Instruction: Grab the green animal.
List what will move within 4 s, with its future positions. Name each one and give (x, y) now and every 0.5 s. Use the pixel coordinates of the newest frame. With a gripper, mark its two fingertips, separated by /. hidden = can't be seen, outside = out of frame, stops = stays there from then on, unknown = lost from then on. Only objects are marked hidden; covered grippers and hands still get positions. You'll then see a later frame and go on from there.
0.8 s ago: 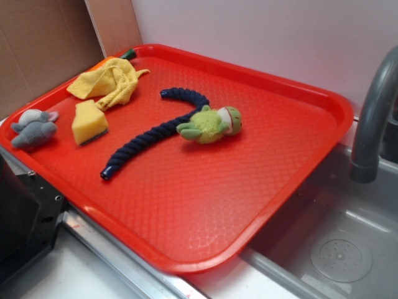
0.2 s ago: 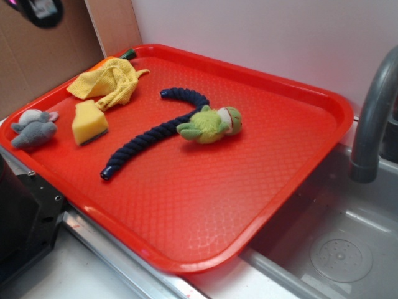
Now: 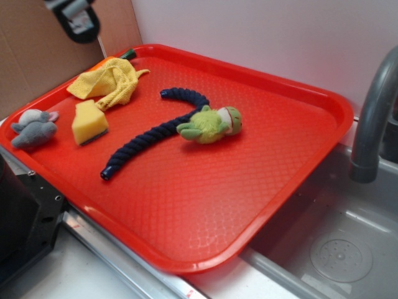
green plush frog: (210, 125) (210, 125) (208, 125) (204, 126) (160, 76) (108, 14) (99, 3) (103, 5) (104, 9)
black robot gripper: (86, 39)/(65, 19) (171, 95)/(151, 72) (221, 135)/(201, 107) (217, 151)/(196, 114) (182, 96)/(150, 69) (141, 23)/(95, 12) (136, 9)/(84, 0) (140, 9)/(84, 1) (143, 12)/(83, 4)

